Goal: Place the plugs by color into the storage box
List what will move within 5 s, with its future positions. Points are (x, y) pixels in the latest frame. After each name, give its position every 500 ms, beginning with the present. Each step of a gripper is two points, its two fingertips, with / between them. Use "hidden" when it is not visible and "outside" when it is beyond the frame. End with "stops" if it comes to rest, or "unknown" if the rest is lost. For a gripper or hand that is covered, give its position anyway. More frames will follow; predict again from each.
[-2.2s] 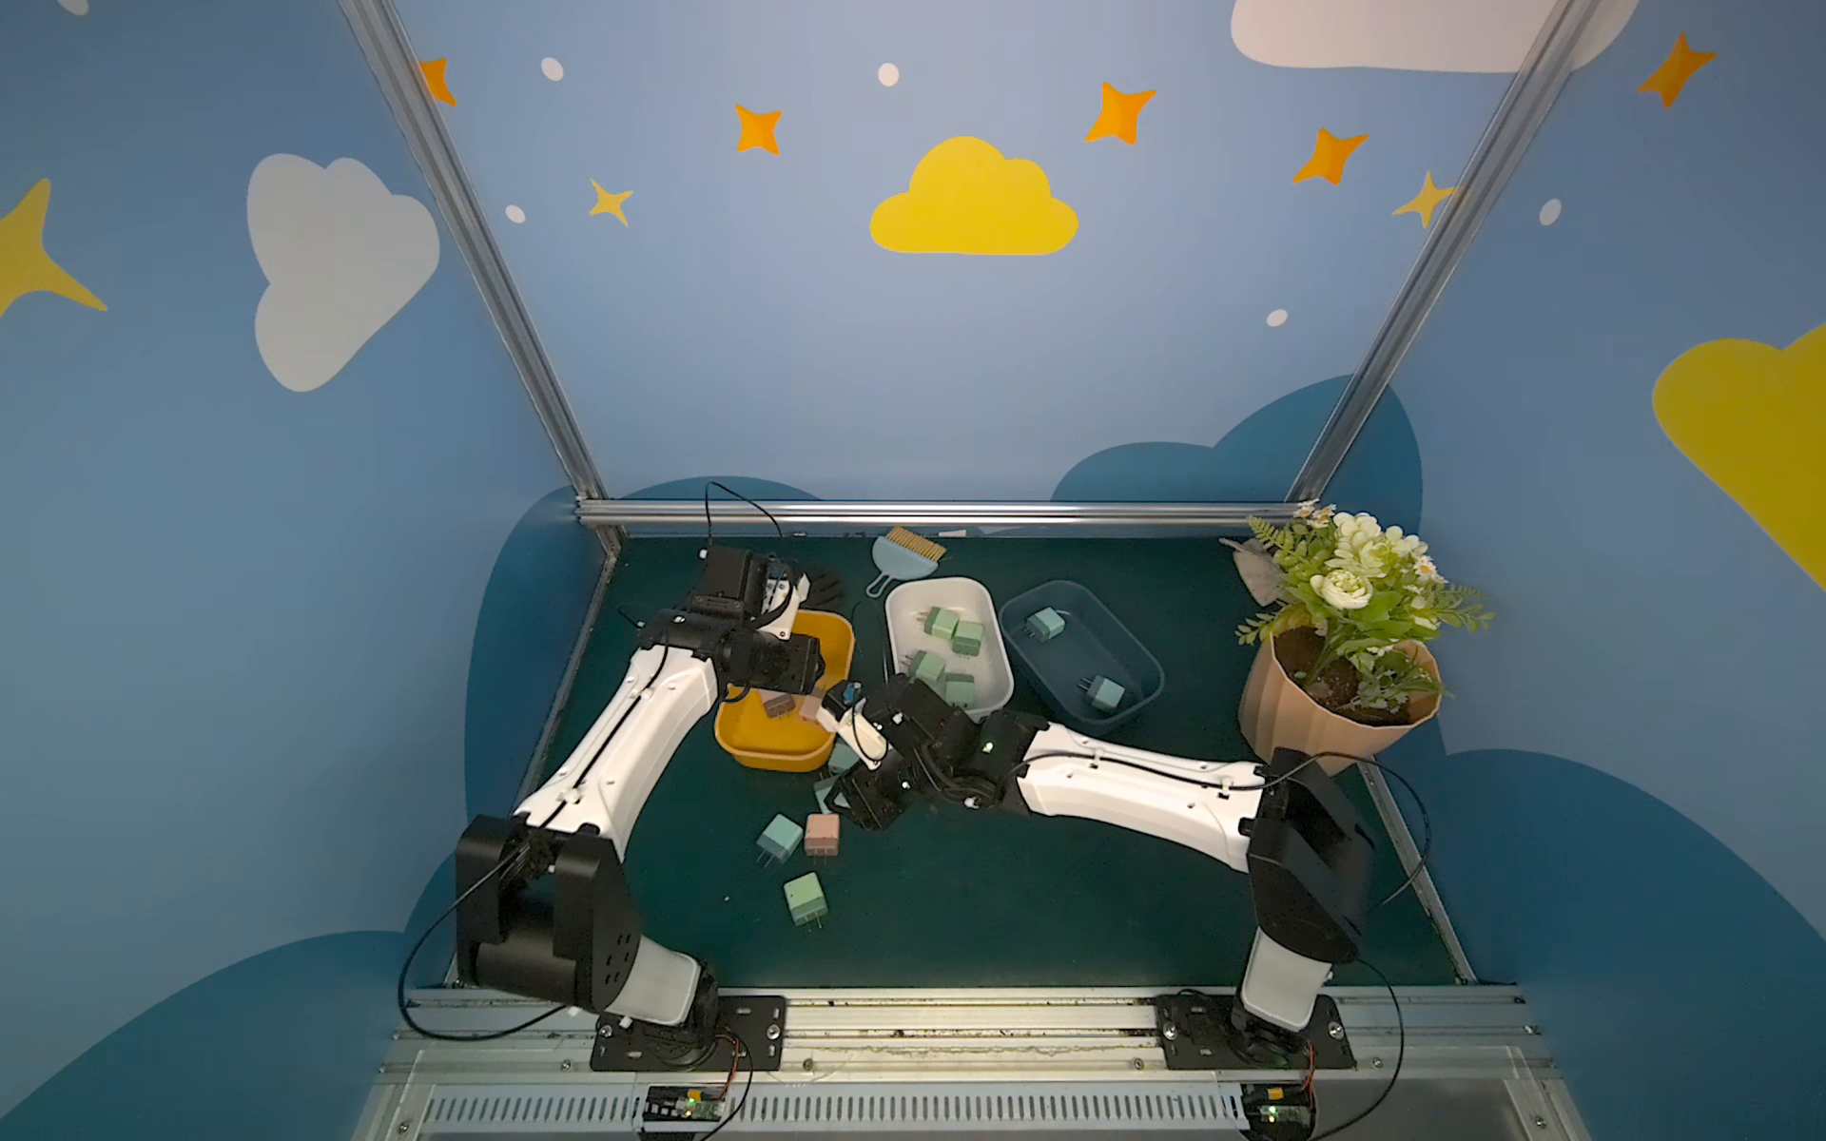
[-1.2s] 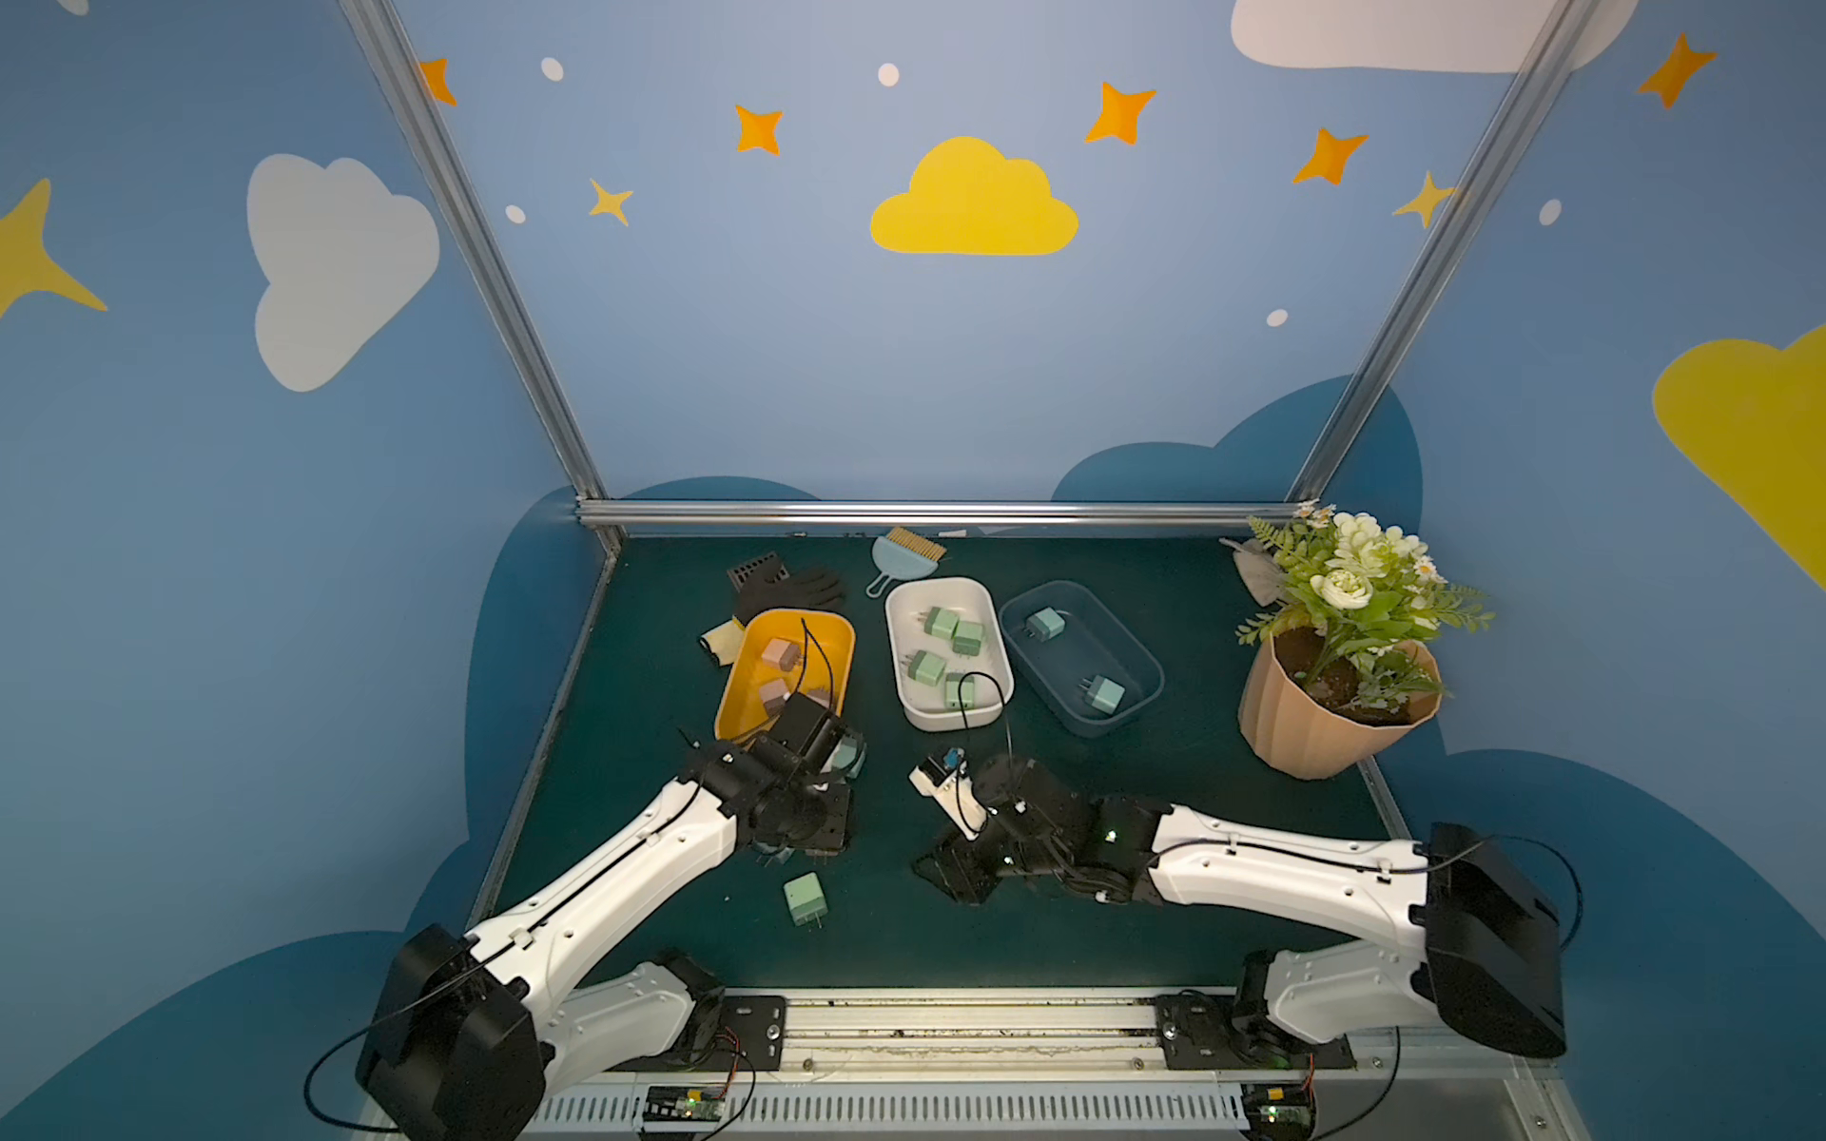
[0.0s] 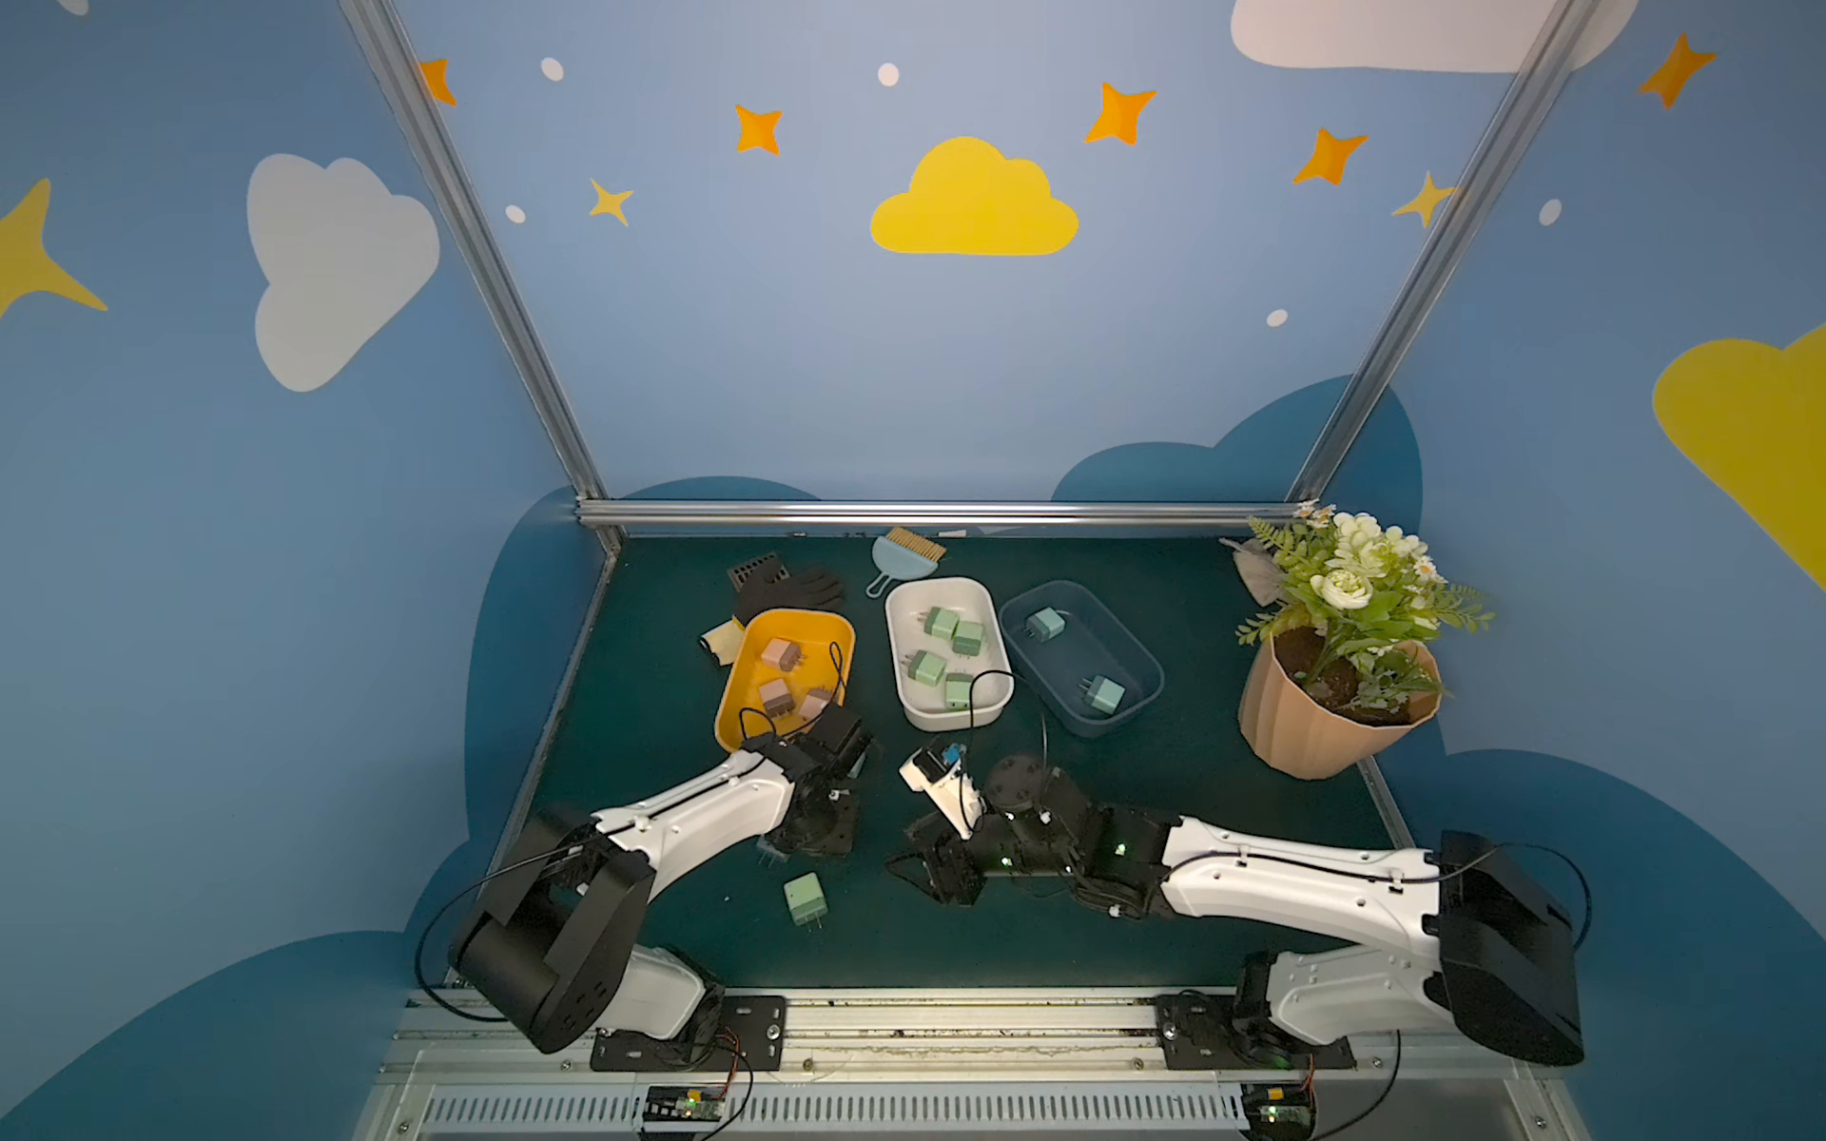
robot's left gripper: (807, 840)/(838, 843) (808, 831)/(838, 833) (815, 783)/(845, 786) (784, 729)/(815, 729) (789, 668)/(818, 668) (808, 656)/(833, 656) (789, 653)/(819, 649) (795, 648)/(825, 644) (793, 641)/(823, 638) (799, 628)/(830, 626) (822, 669)/(856, 678)
robot's right gripper: (885, 863)/(906, 834) (897, 857)/(919, 827) (914, 822)/(942, 795) (885, 790)/(916, 762) (863, 755)/(894, 733) (851, 735)/(883, 714) (844, 744)/(875, 724) (843, 744)/(874, 726) (844, 747)/(875, 729) (858, 760)/(889, 744) (881, 788)/(910, 773)

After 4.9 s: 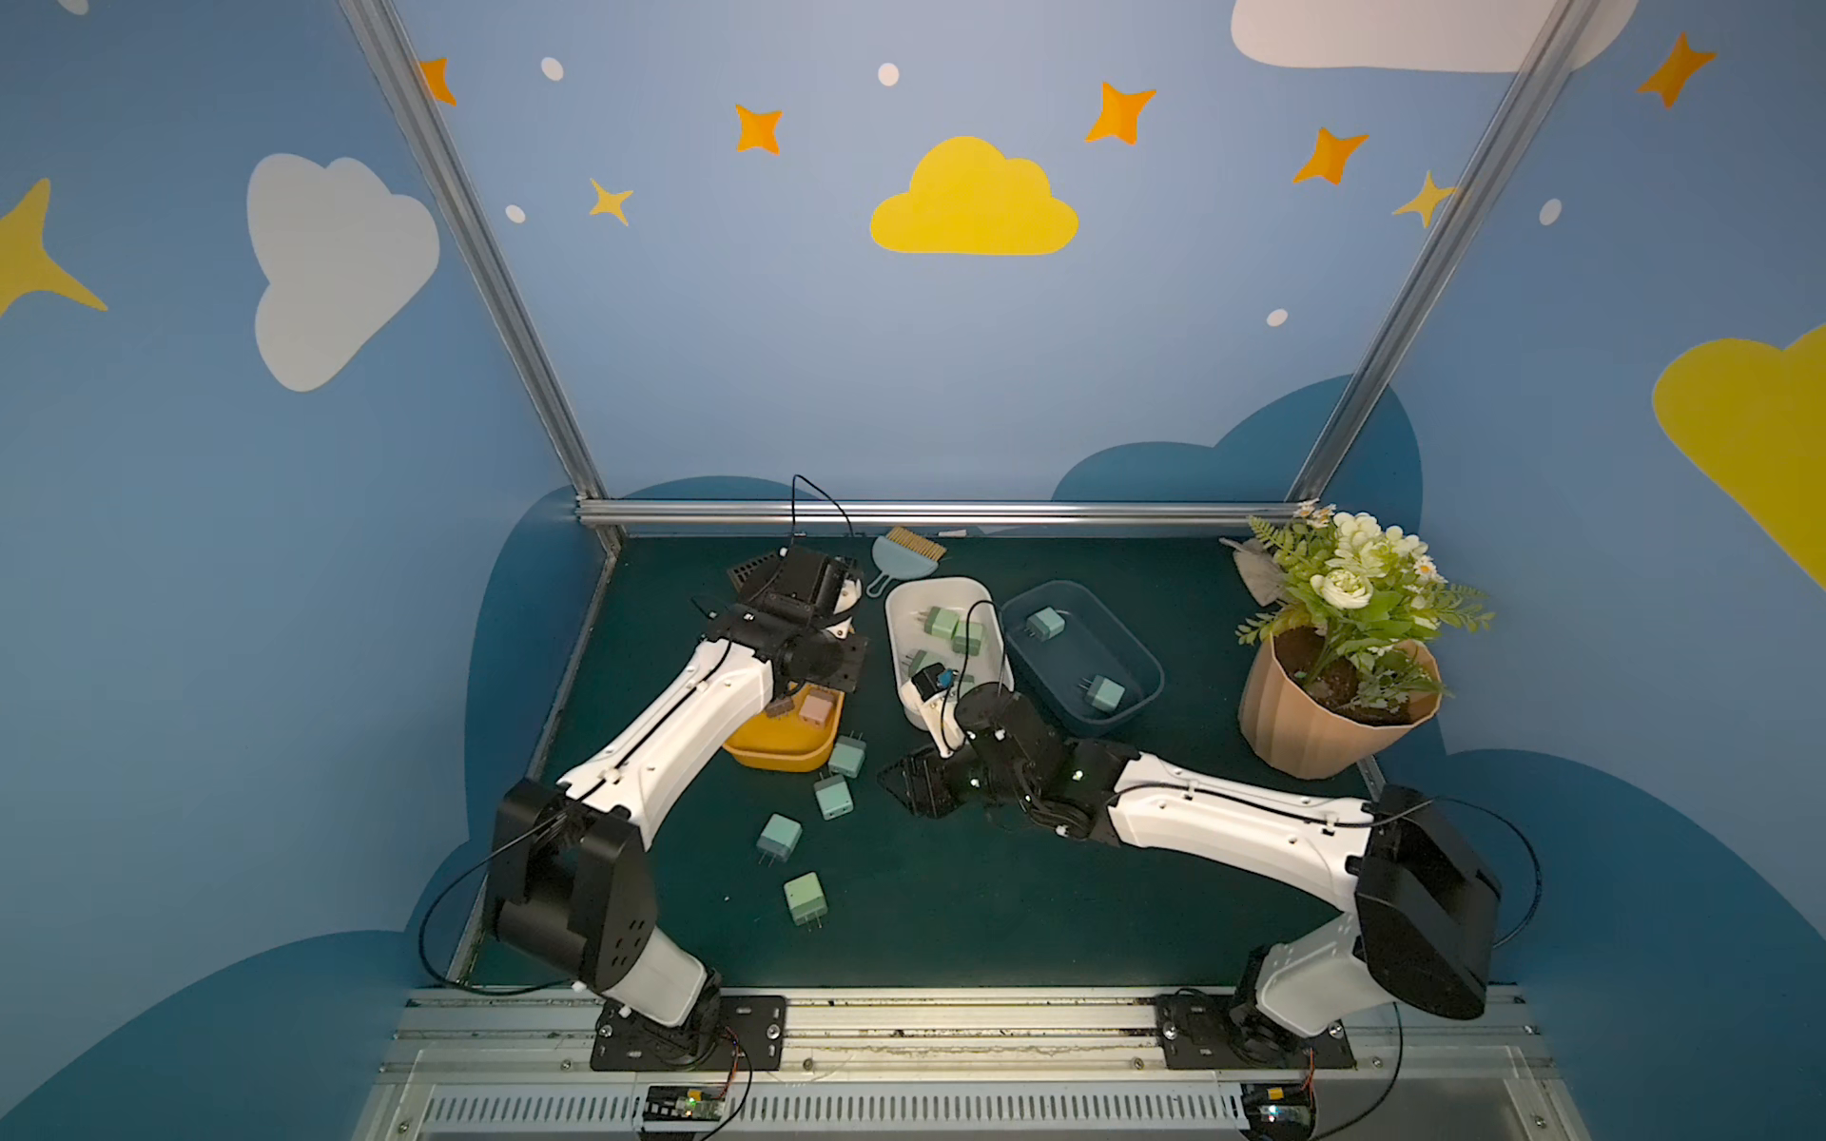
robot's left gripper: (823, 657)/(857, 664) (783, 726)/(820, 732) (758, 769)/(800, 773) (727, 769)/(768, 763) (734, 765)/(773, 758) (723, 772)/(762, 764) (708, 776)/(748, 765) (760, 775)/(792, 769) (827, 776)/(856, 782) (863, 735)/(895, 744) (878, 723)/(909, 729)
robot's right gripper: (878, 778)/(907, 762) (866, 824)/(894, 807) (814, 844)/(840, 817) (797, 889)/(820, 852) (794, 908)/(815, 870) (793, 917)/(811, 879) (808, 912)/(822, 883) (888, 858)/(904, 834) (920, 799)/(940, 780) (950, 670)/(972, 657) (946, 634)/(967, 627)

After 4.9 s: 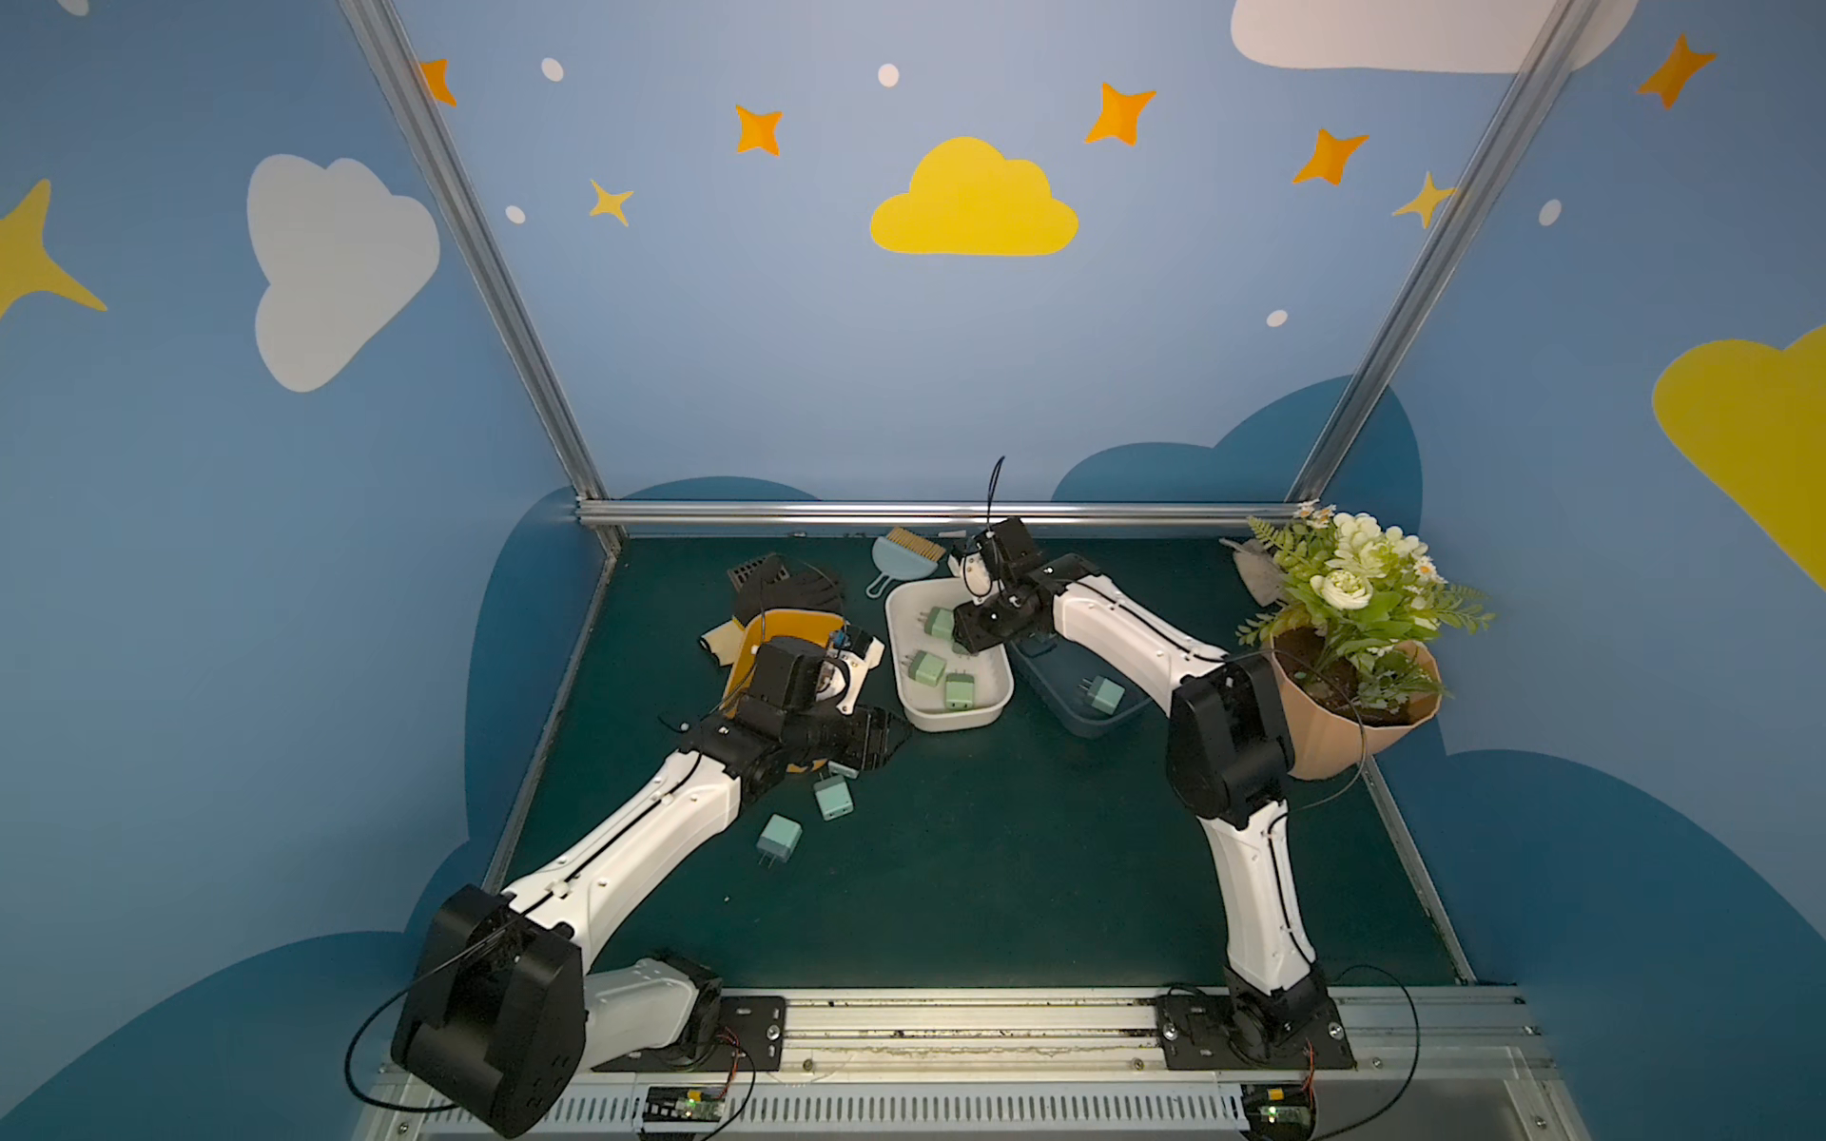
robot's left gripper: (878, 722)/(909, 729) (865, 733)/(899, 738) (846, 752)/(880, 751) (826, 787)/(862, 780) (795, 825)/(832, 812) (790, 835)/(825, 821) (792, 836)/(827, 822) (791, 837)/(825, 823) (813, 818)/(846, 806) (880, 753)/(912, 748) (999, 705)/(1030, 702)
robot's right gripper: (955, 635)/(976, 626) (921, 633)/(946, 623) (916, 669)/(941, 660) (875, 740)/(902, 724) (827, 780)/(856, 761) (808, 783)/(839, 764) (824, 797)/(849, 780) (844, 799)/(866, 782) (857, 781)/(879, 766) (943, 702)/(965, 692) (1063, 654)/(1087, 653)

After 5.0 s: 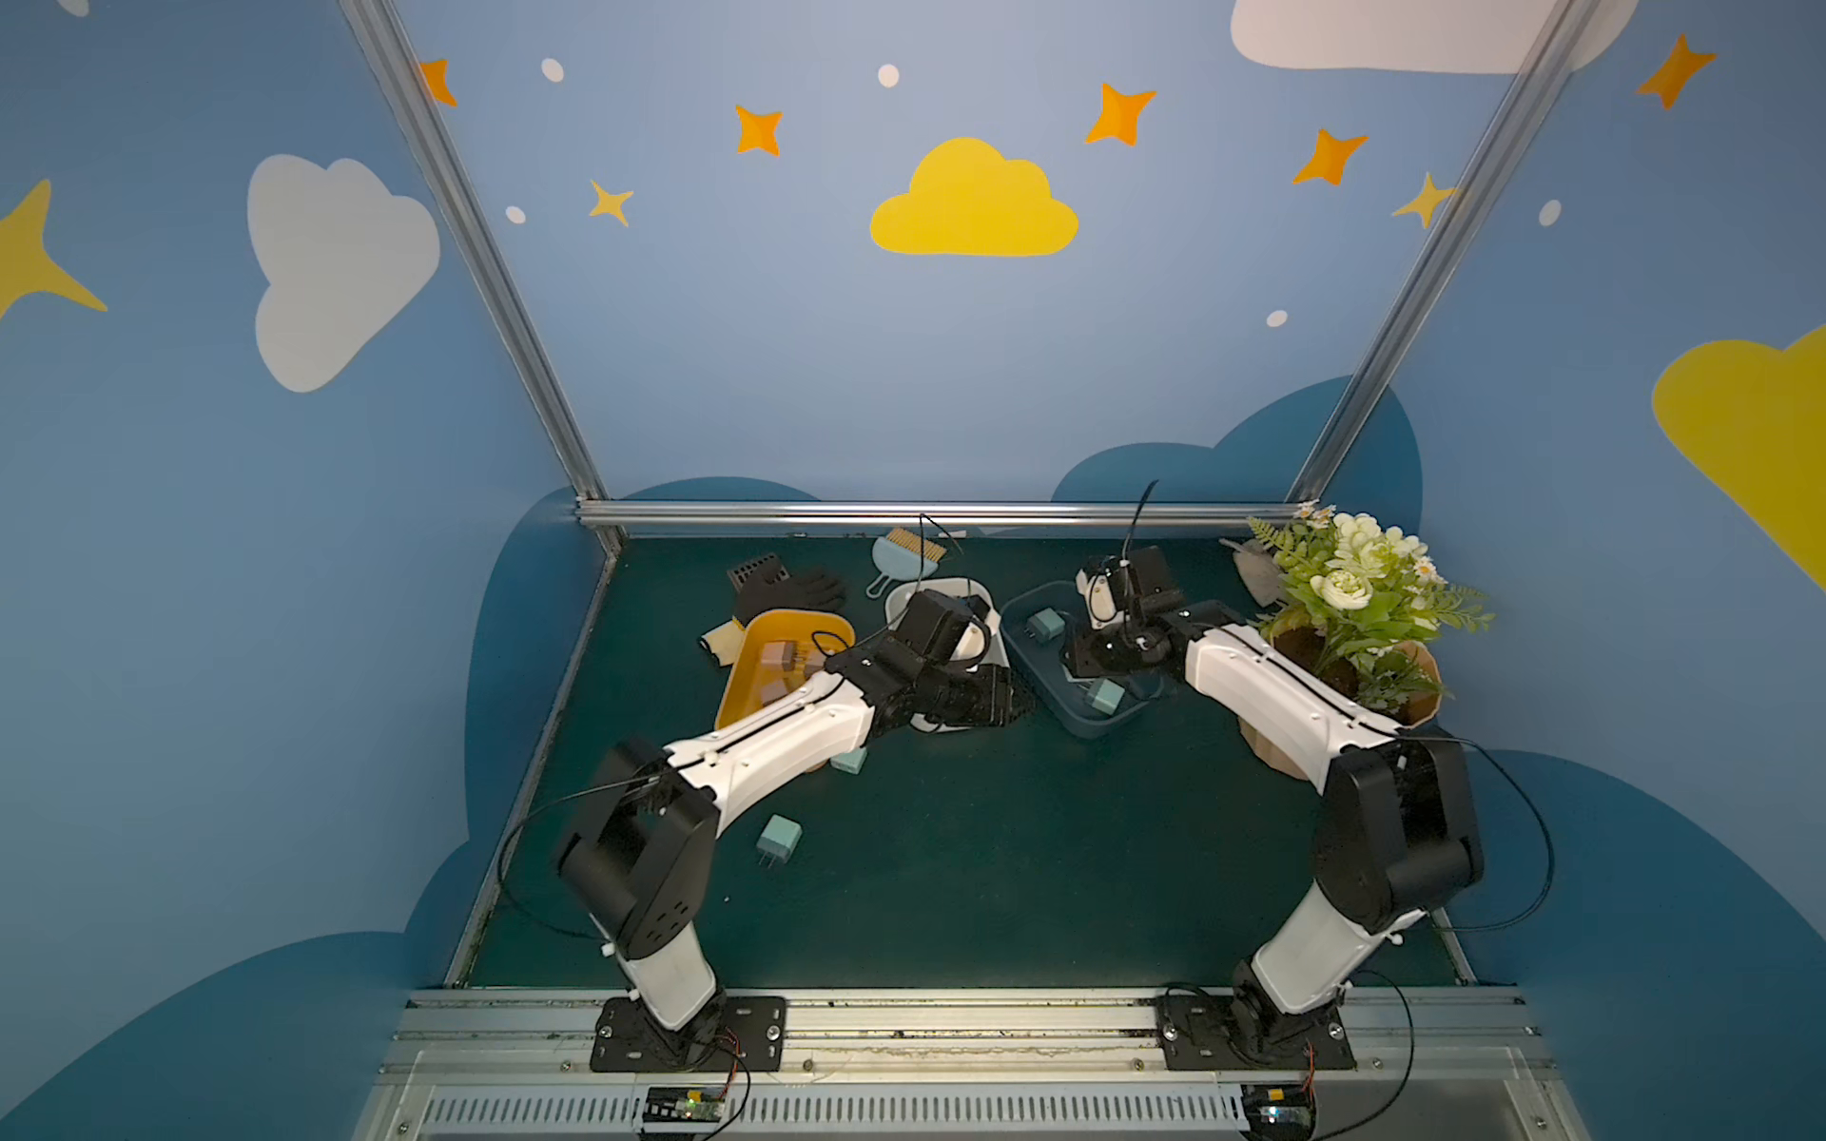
robot's left gripper: (999, 705)/(1030, 702) (1041, 713)/(1072, 710) (1039, 717)/(1070, 715) (1019, 732)/(1050, 732) (950, 753)/(982, 765) (876, 787)/(910, 798) (840, 818)/(876, 822) (802, 829)/(838, 825) stops
robot's right gripper: (1063, 654)/(1087, 653) (1074, 648)/(1104, 651) (1068, 640)/(1103, 643) (1033, 645)/(1070, 642) (982, 689)/(1020, 680) (930, 707)/(965, 692) (888, 710)/(917, 691) (862, 733)/(891, 710) (837, 752)/(864, 721) (840, 763)/(864, 733) (844, 774)/(867, 744)

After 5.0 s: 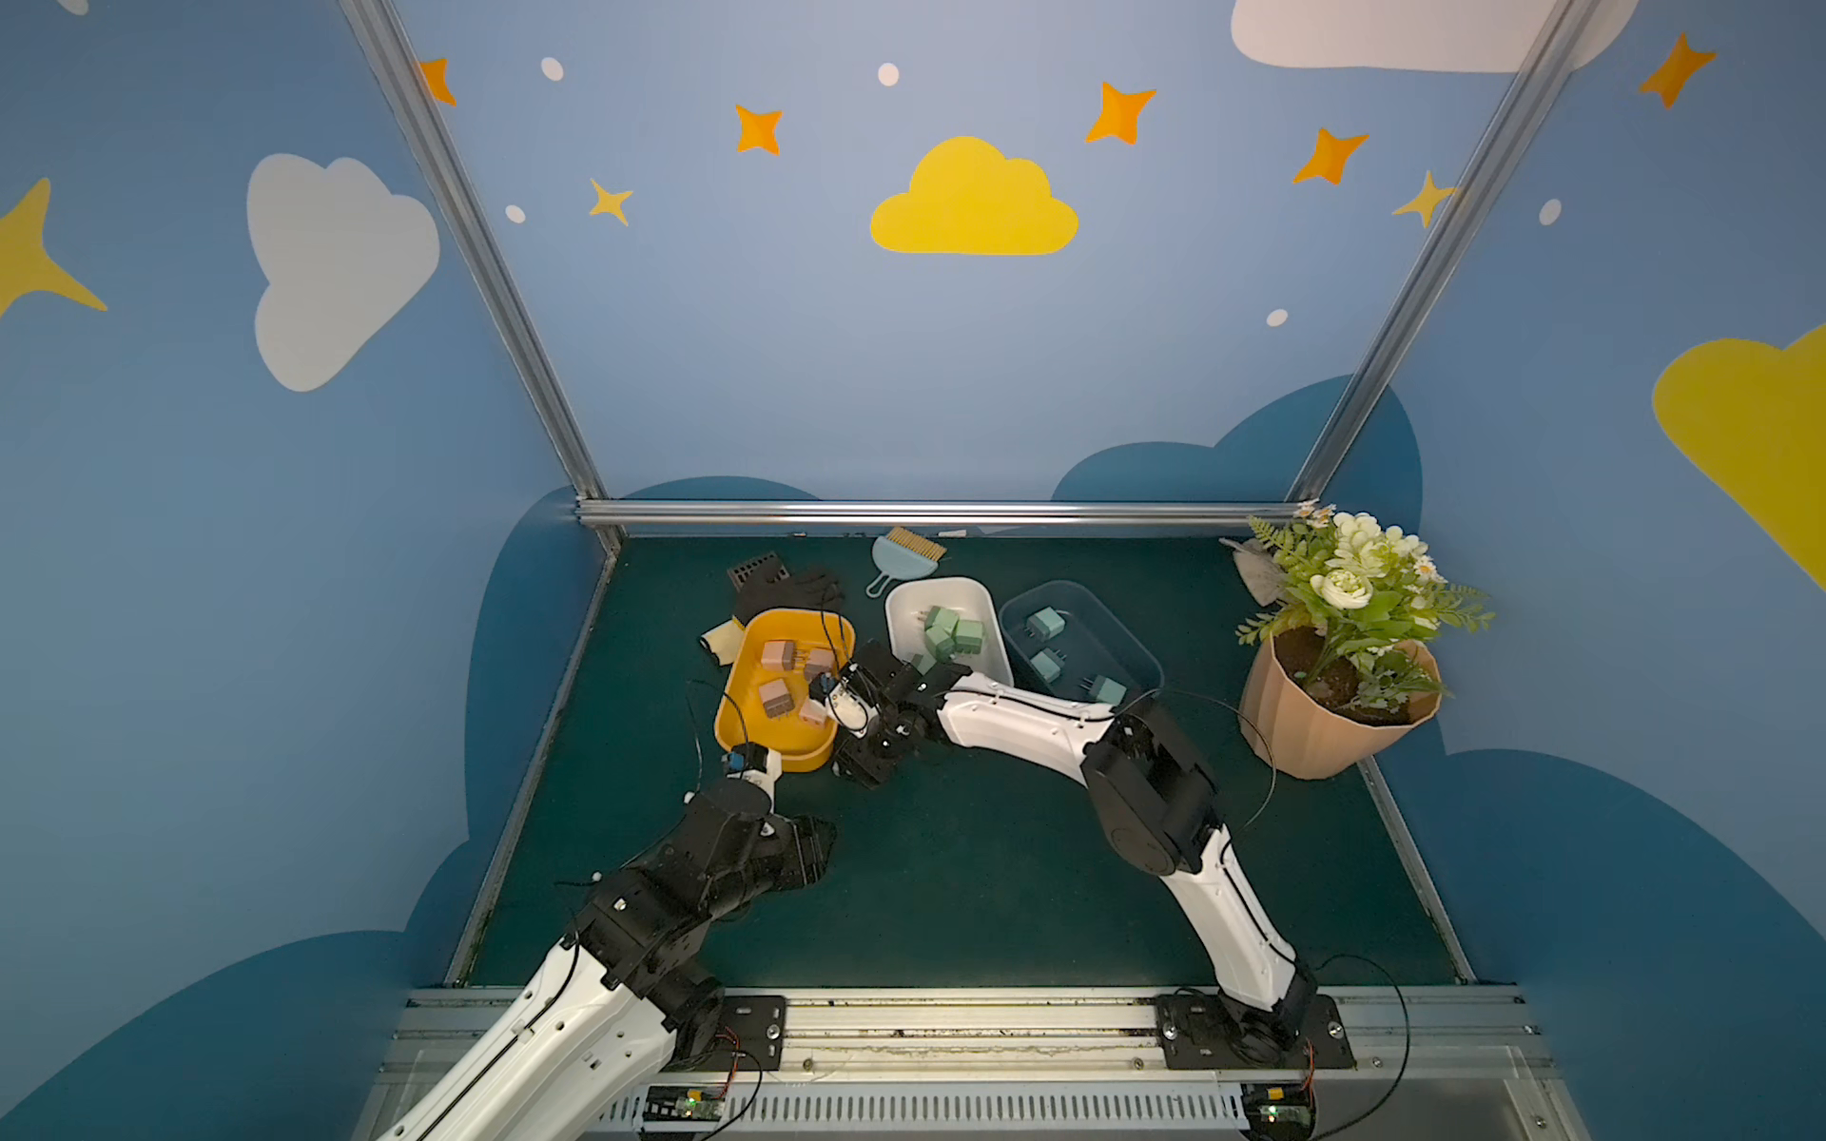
teal plug: (853, 762) (879, 804) (896, 816) (944, 790) (1013, 725) hidden (1081, 659) (1081, 661) (1077, 673) (1073, 685) (1078, 702)
robot's left gripper: (793, 839)/(831, 831) (797, 843)/(834, 835) (830, 809)/(866, 809) (864, 775)/(897, 776) (926, 731)/(958, 734) (1015, 728)/(1045, 733) (1017, 741)/(1047, 747) (1016, 740)/(1046, 746) (1010, 734)/(1041, 741) (993, 751)/(1024, 759) (959, 766)/(993, 776)
robot's right gripper: (844, 774)/(867, 744) (874, 815)/(898, 784) (894, 825)/(919, 794) (941, 805)/(968, 774) (1009, 732)/(1043, 713) (1059, 665)/(1095, 664) (1068, 653)/(1102, 656) (1068, 654)/(1103, 657) (1069, 646)/(1104, 649) (1064, 637)/(1105, 638) (1062, 662)/(1102, 661)

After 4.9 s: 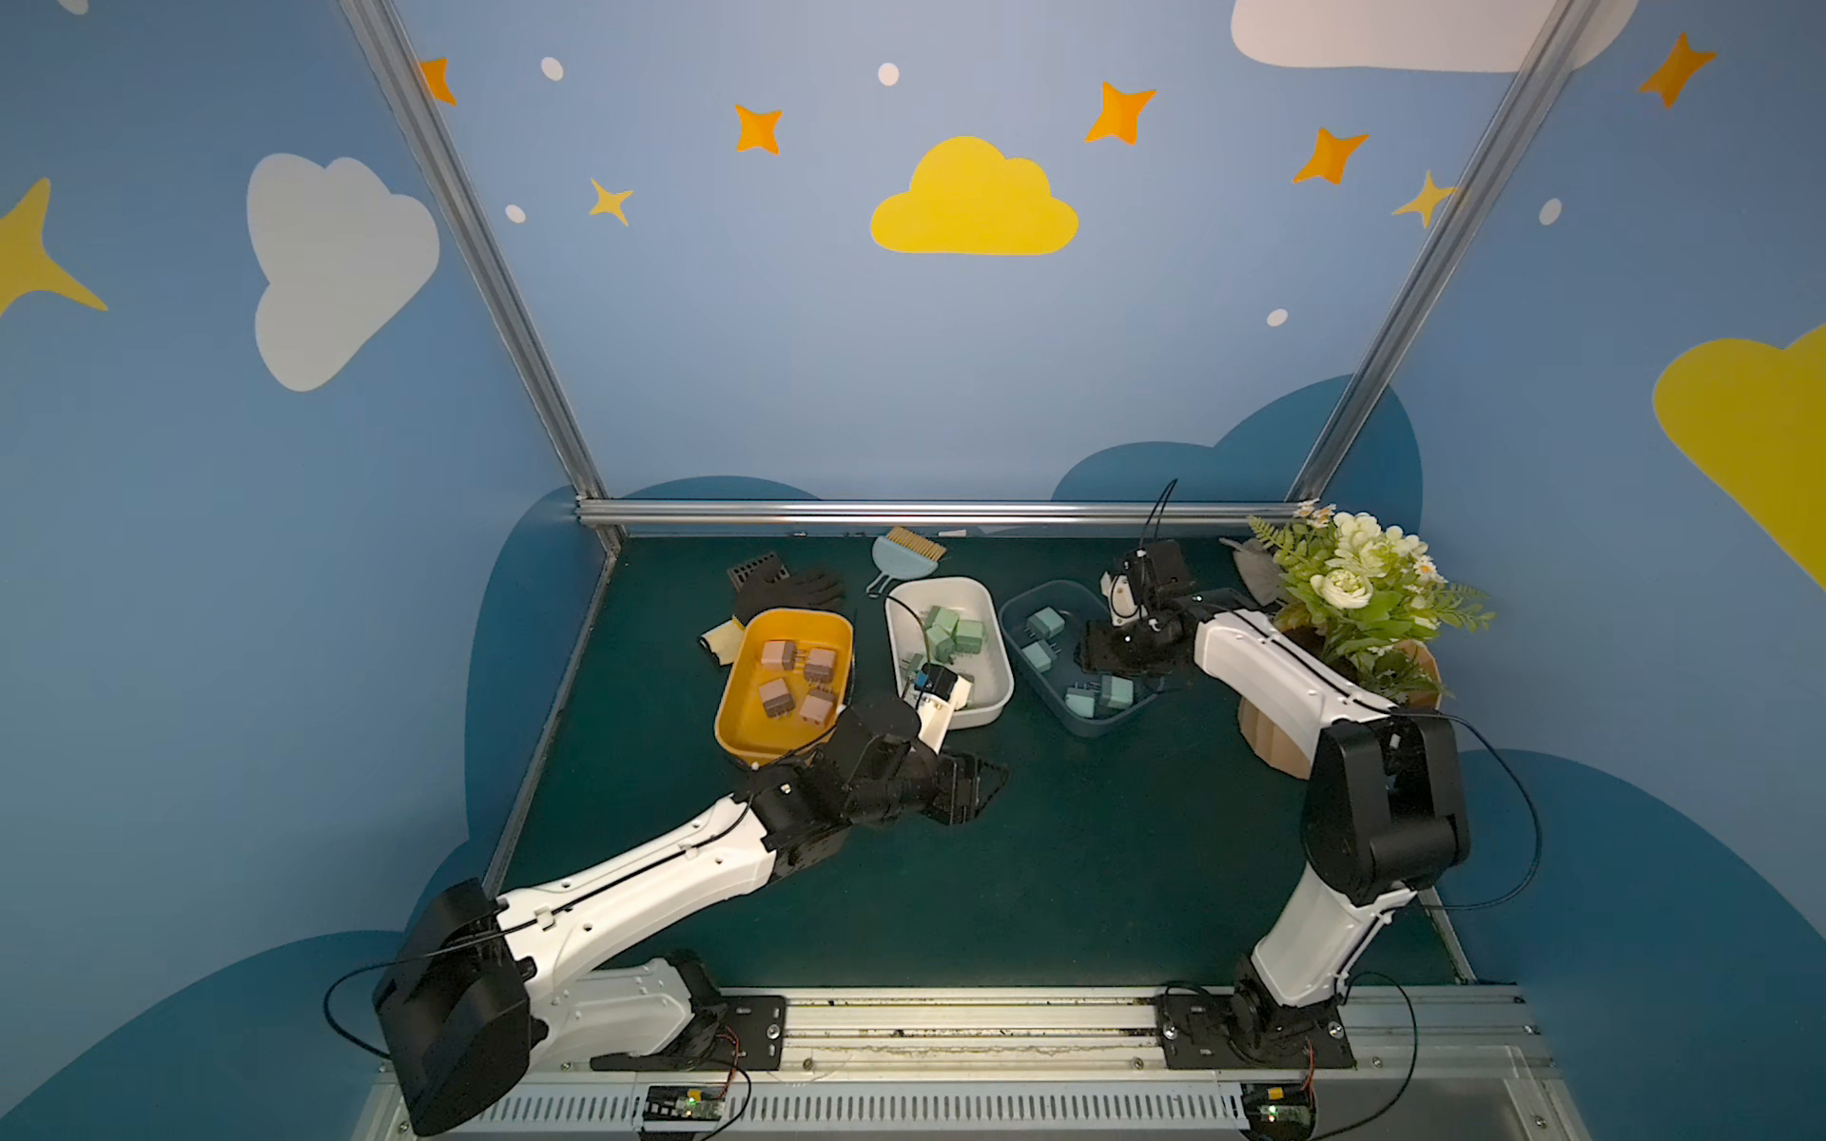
teal plug: hidden hidden hidden hidden (779, 839) (779, 839) (787, 835) (819, 827) (930, 782) (1027, 699) (1072, 683)
robot's left gripper: (971, 764)/(1004, 773) (904, 795)/(940, 801) (827, 867)/(862, 859) (772, 906)/(805, 889) (749, 912)/(784, 893) (734, 917)/(770, 897) (730, 906)/(767, 888) (758, 863)/(797, 852) (864, 766)/(904, 772) (962, 699)/(1000, 709) (1025, 665)/(1060, 675)
robot's right gripper: (1075, 657)/(1115, 658) (1005, 694)/(1042, 684) (885, 790)/(916, 763) (820, 827)/(848, 795) (789, 837)/(813, 802) (771, 857)/(791, 817) (783, 857)/(797, 827) (819, 848)/(835, 817) (925, 803)/(947, 778) (1018, 716)/(1046, 700) (1100, 674)/(1130, 673)

